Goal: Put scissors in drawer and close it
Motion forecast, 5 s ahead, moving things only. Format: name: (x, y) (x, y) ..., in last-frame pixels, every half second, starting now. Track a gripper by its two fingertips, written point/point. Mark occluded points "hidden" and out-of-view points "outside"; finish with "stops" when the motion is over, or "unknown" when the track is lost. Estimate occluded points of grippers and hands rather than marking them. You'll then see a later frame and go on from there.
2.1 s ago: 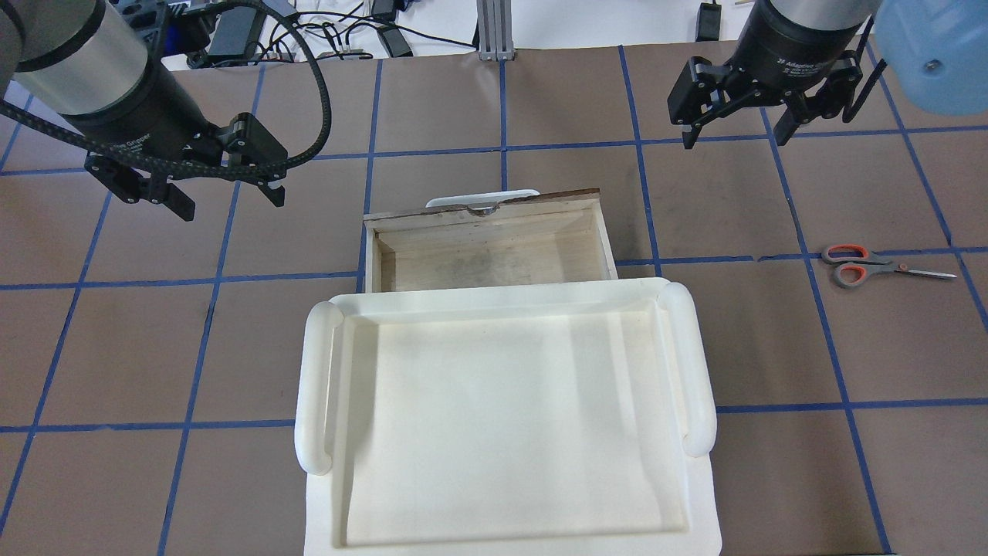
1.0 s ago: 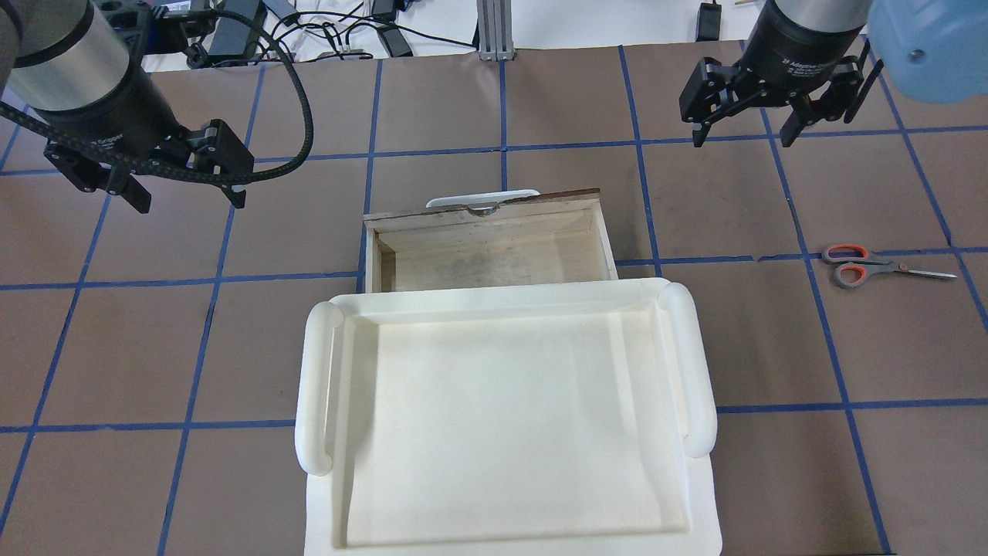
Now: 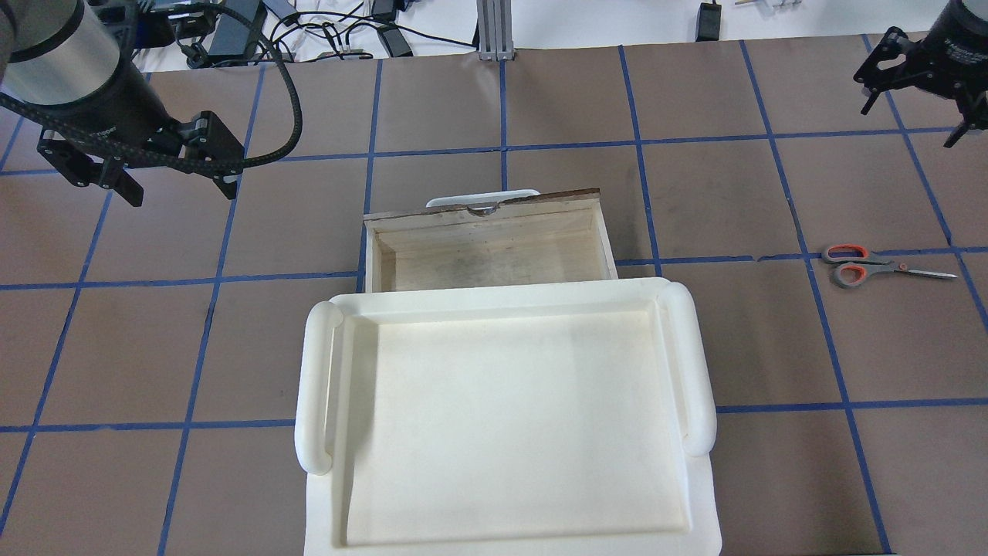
robot's right gripper: (868, 110)/(944, 140) (896, 128)/(951, 175) (919, 160)/(957, 212) (920, 223)/(952, 274) (905, 235)/(933, 284) (888, 229)/(907, 277) (887, 228)/(904, 276) (887, 239)/(905, 283) (876, 242)/(894, 283) stops

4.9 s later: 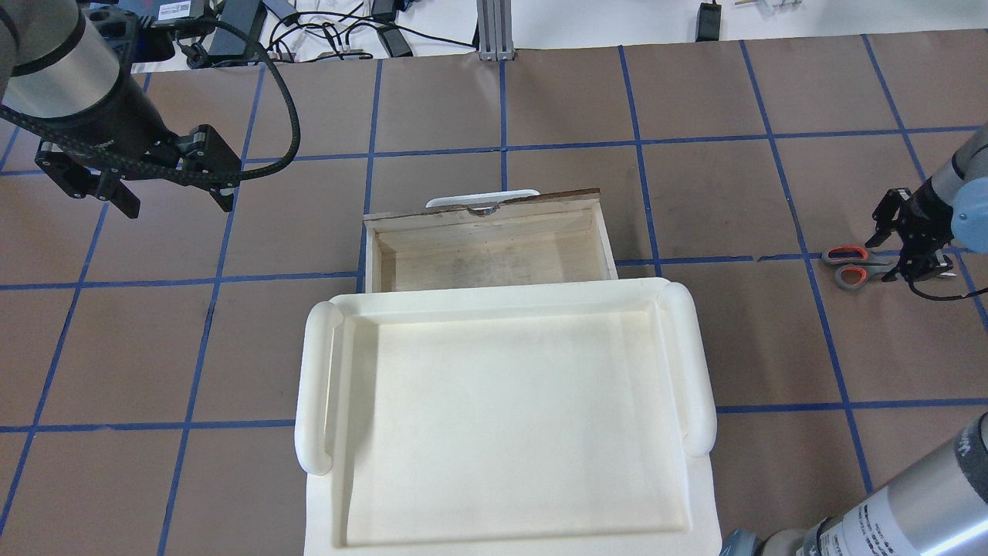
orange and grey scissors: (877, 267) (877, 267) (877, 267) (878, 268) (880, 272) (880, 271) (879, 262) (871, 242) (856, 214) (793, 195) (644, 191)
robot's right gripper: (873, 247)/(888, 279) (877, 251)/(893, 282) (880, 256)/(892, 281) (879, 258)/(892, 282) (881, 260)/(890, 279) (883, 261)/(890, 276) (881, 253)/(889, 269) (868, 226)/(875, 243) (844, 196)/(853, 213) (752, 177)/(761, 195) (631, 181)/(637, 201)

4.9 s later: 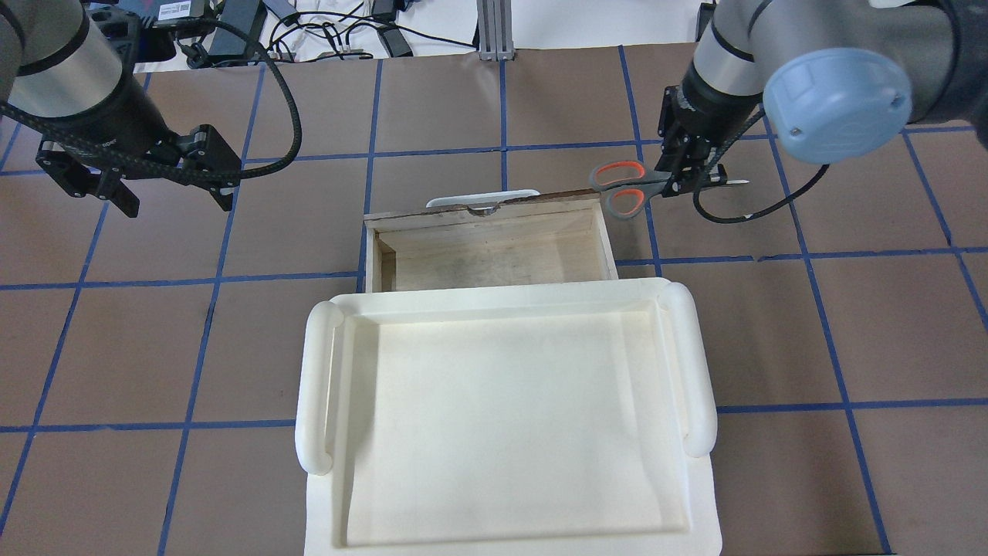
orange and grey scissors: (658, 187) (601, 204) (545, 222) (504, 238) (495, 250) (488, 261) (482, 269) (480, 272) (482, 278) stops
robot's left gripper: (139, 209)/(226, 203) (133, 201)/(221, 195) (137, 202)/(225, 196) (140, 201)/(228, 196) (145, 206)/(232, 200) (144, 201)/(231, 194) (159, 194)/(243, 188) (165, 192)/(248, 187) (169, 194)/(252, 190) (169, 191)/(251, 188) (171, 178)/(252, 176)
robot's right gripper: (654, 177)/(661, 196) (577, 202)/(581, 221) (535, 213)/(539, 233) (508, 228)/(510, 248) (505, 241)/(507, 260) (498, 252)/(500, 271) (491, 262)/(493, 280) (489, 265)/(491, 283) (490, 263)/(492, 289) (481, 252)/(485, 296) (480, 227)/(486, 273)

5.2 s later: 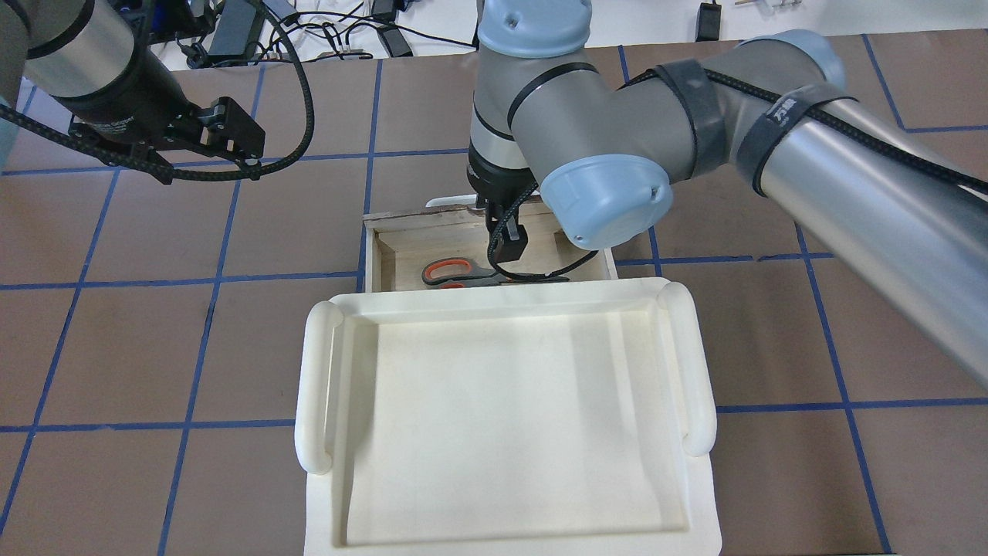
robot's left gripper: (175, 177)/(256, 172) (212, 152)/(289, 140) (281, 122)/(352, 114) (347, 134)/(409, 126) (397, 156)/(455, 148) (415, 177)/(470, 169) (419, 196)/(476, 190) (425, 205)/(484, 197) (422, 204)/(483, 196) (427, 181)/(486, 172) (427, 211)/(485, 202)
robot's right gripper: (487, 209)/(498, 257) (575, 154)/(605, 201) (670, 131)/(736, 172) (679, 138)/(763, 158) (675, 137)/(760, 143) (688, 144)/(773, 140) (697, 151)/(785, 144) (688, 167)/(774, 162) stops

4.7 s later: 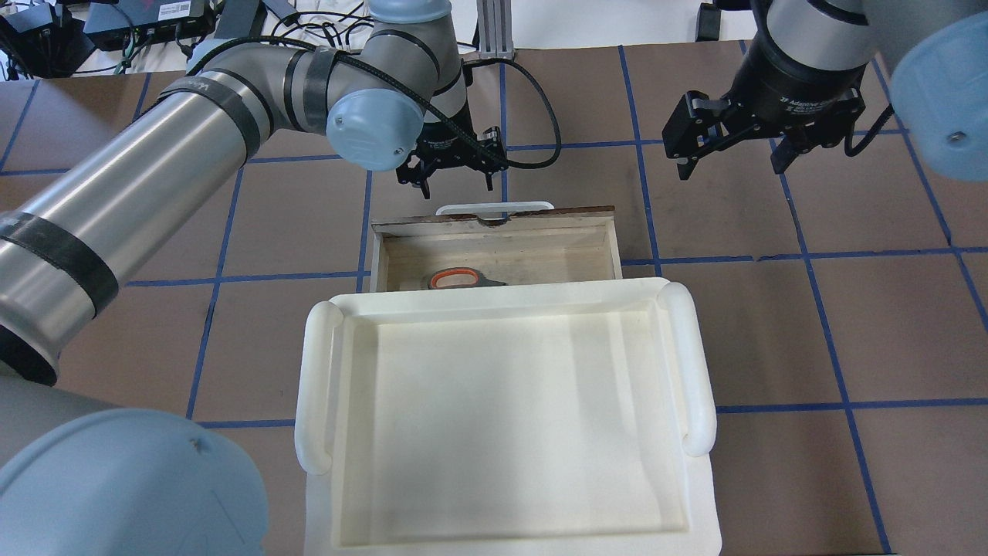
wooden drawer with white handle: (496, 267) (495, 276) (495, 284) (494, 293) (492, 311) (493, 331) (494, 342) (494, 345) hidden hidden hidden
robot's left gripper: (428, 195)/(486, 187) (428, 215)/(486, 206) (425, 228)/(485, 218) (426, 241)/(486, 232) (424, 260)/(485, 250) (420, 280)/(483, 272) (421, 298)/(484, 289) (419, 306)/(482, 297) (419, 313)/(482, 303) (419, 318)/(482, 307) (415, 300)/(478, 288)

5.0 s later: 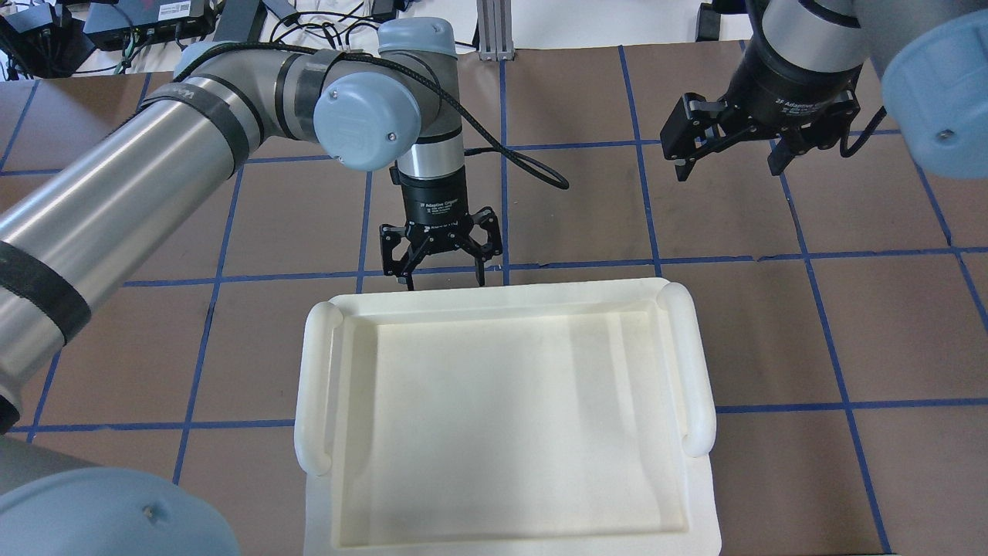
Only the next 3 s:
robot's left gripper: (414, 296)/(477, 284) (382, 224)/(446, 207) (312, 149)/(380, 143) (208, 113)/(285, 111) (166, 125)/(246, 122) (156, 138)/(237, 135) (158, 149)/(239, 142)

